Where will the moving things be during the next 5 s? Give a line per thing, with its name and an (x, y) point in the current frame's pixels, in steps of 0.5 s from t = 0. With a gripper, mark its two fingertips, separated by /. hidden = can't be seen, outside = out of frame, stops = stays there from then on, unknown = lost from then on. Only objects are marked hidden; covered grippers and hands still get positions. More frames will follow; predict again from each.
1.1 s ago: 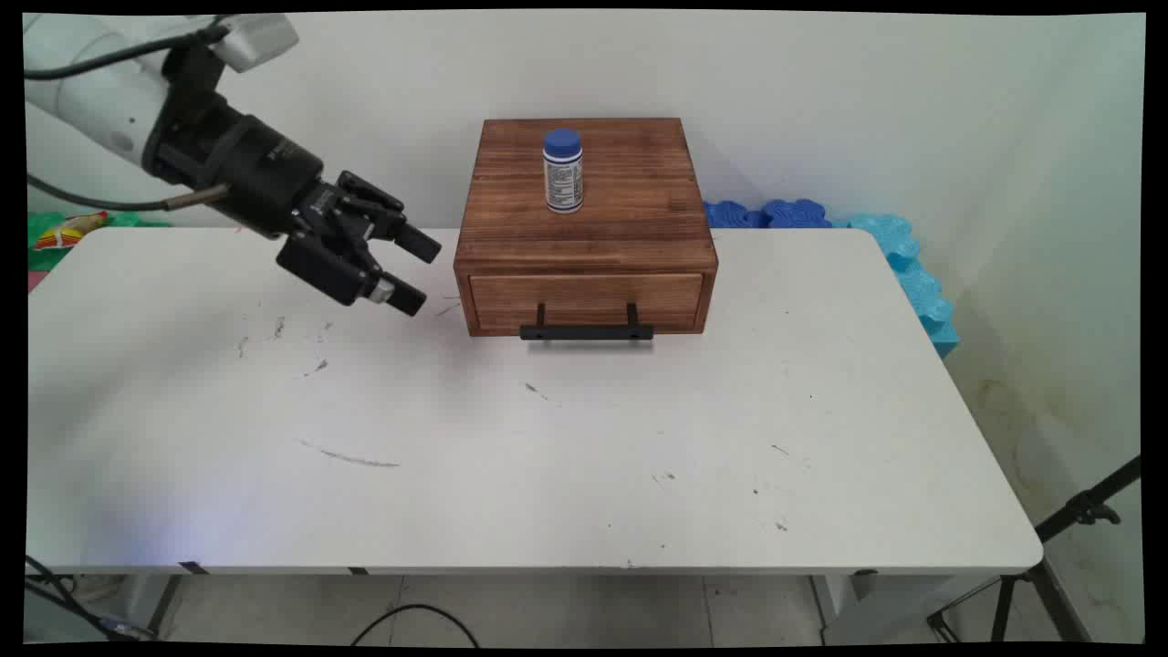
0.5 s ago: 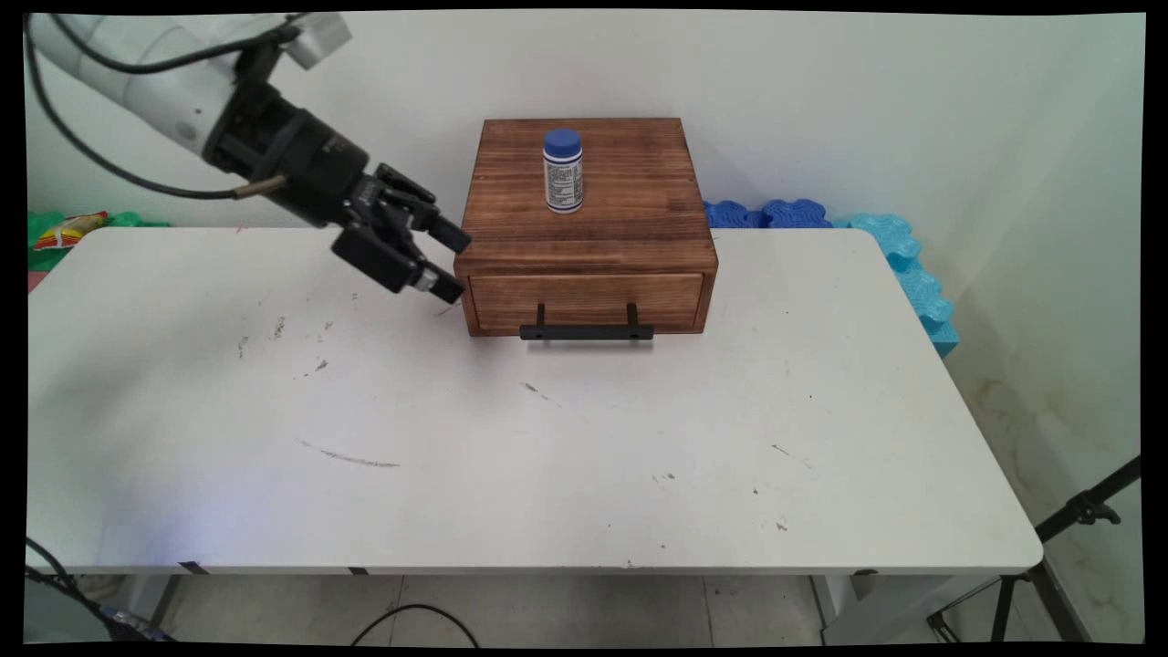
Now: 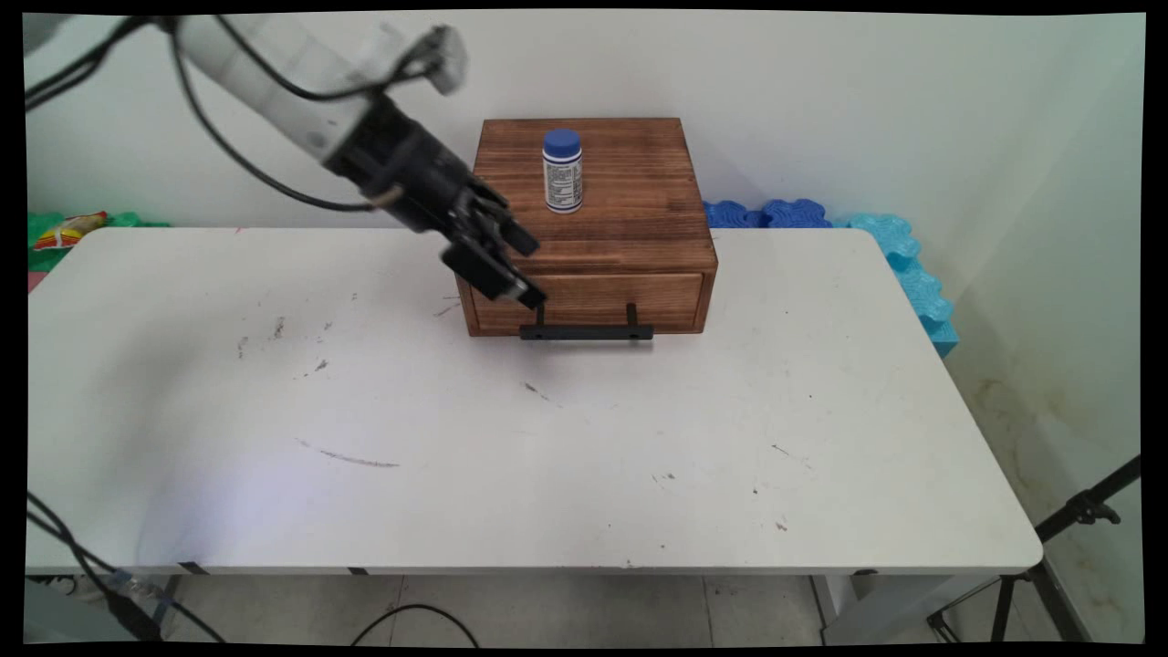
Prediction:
wooden drawer with black handle: (586, 256) (586, 256) (586, 256) (586, 256) (586, 256) (586, 261) (586, 276) (586, 292) (587, 313) (588, 338) (588, 360)
black robot gripper: (538, 299)/(533, 248) (576, 337)/(571, 278) (589, 358)/(586, 297) (590, 372)/(586, 314) (593, 386)/(589, 327) (598, 400)/(592, 340) (600, 423)/(594, 360) (603, 446)/(596, 380) (602, 477)/(595, 407) (601, 516)/(593, 440) (602, 551)/(594, 470)

